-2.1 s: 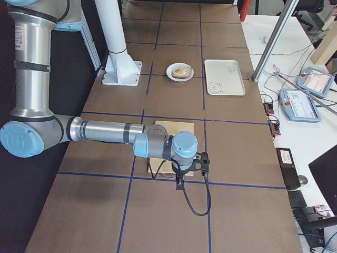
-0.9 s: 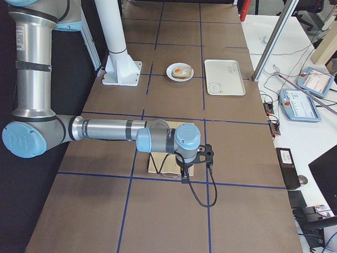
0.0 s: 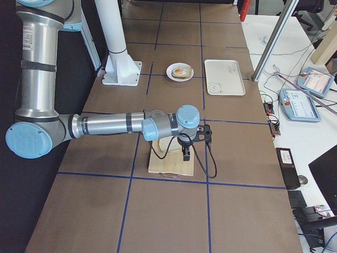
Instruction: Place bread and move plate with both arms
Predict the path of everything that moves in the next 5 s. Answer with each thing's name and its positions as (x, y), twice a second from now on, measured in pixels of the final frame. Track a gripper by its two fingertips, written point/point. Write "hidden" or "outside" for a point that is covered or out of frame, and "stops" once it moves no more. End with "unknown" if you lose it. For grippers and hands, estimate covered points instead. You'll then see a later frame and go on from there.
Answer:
plain bread slice: (172, 144) (172, 144) (172, 144) (172, 144) (172, 144) (172, 144) (172, 144) (172, 144) (172, 144) (173, 139) (176, 125)
robot's right gripper: (184, 140)/(185, 157) (177, 136)/(177, 152) (172, 140)/(173, 154) (175, 143)/(175, 156) (174, 145)/(175, 156) (173, 145)/(173, 156) (173, 146)/(173, 156) (173, 150)/(173, 152) (173, 150)/(173, 151) (175, 146)/(175, 146) (180, 130)/(180, 130)

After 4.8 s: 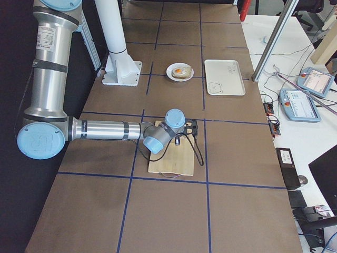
plain bread slice: (175, 132) (178, 112) (181, 92) (183, 72) (183, 69) (181, 69) (181, 69) (181, 69) hidden hidden hidden
robot's left gripper: outside outside outside outside outside outside outside outside outside/(194, 3) (197, 11)/(197, 13) (197, 20)/(198, 21)
robot's right gripper: (178, 136)/(178, 137) (188, 114)/(188, 114) (196, 84)/(196, 85) (189, 63)/(189, 63) (181, 63)/(181, 64) (180, 70)/(179, 70) (180, 71)/(179, 72) (181, 65)/(180, 75) (190, 64)/(188, 77) (202, 76)/(201, 88) (201, 87)/(204, 97)

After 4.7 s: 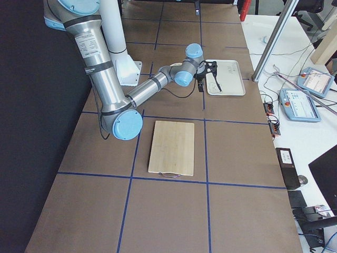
robot's left gripper: (197, 14)/(197, 16) (196, 26)/(198, 26) (187, 49)/(189, 49) (182, 59)/(183, 59) (180, 63)/(181, 63) (179, 65)/(180, 66) (179, 66)/(180, 67) (179, 67)/(180, 68) (179, 67)/(180, 67) (179, 65)/(179, 65) (179, 64)/(179, 64)
robot's right gripper: (202, 80)/(203, 92) (200, 92)/(204, 102) (198, 104)/(203, 116) stops

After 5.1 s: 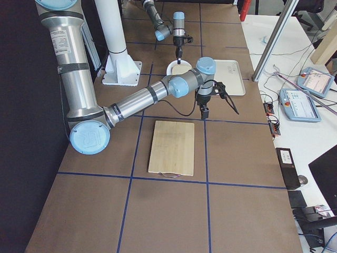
plain bread slice: (181, 69) (189, 66) (197, 62) (211, 65) (224, 69) (228, 70) stops
white plate with egg toast: (180, 70) (187, 67) (195, 64) (209, 67) (223, 71) (227, 72) stops
robot's left gripper: (179, 64)/(179, 64) (182, 61)/(182, 61) (191, 59)/(192, 59) (205, 63)/(205, 62) (216, 66)/(216, 66) (218, 68)/(218, 68) (217, 67)/(222, 65) (215, 51)/(222, 50) (208, 34)/(212, 38) (204, 19)/(204, 24) (199, 3)/(198, 8)
robot's right gripper: (199, 106)/(203, 119) (199, 105)/(203, 118) (200, 105)/(204, 118) (202, 104)/(206, 118) (202, 108)/(207, 122) (206, 118)/(210, 132) (208, 123)/(212, 138) (205, 130)/(211, 146) (195, 147)/(201, 165) (181, 162)/(183, 180) (179, 165)/(180, 184)

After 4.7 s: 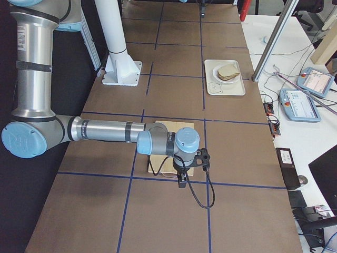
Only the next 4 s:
robot's left gripper: (202, 13)/(202, 17) outside/(194, 4) outside/(187, 2) outside/(185, 1) outside stops

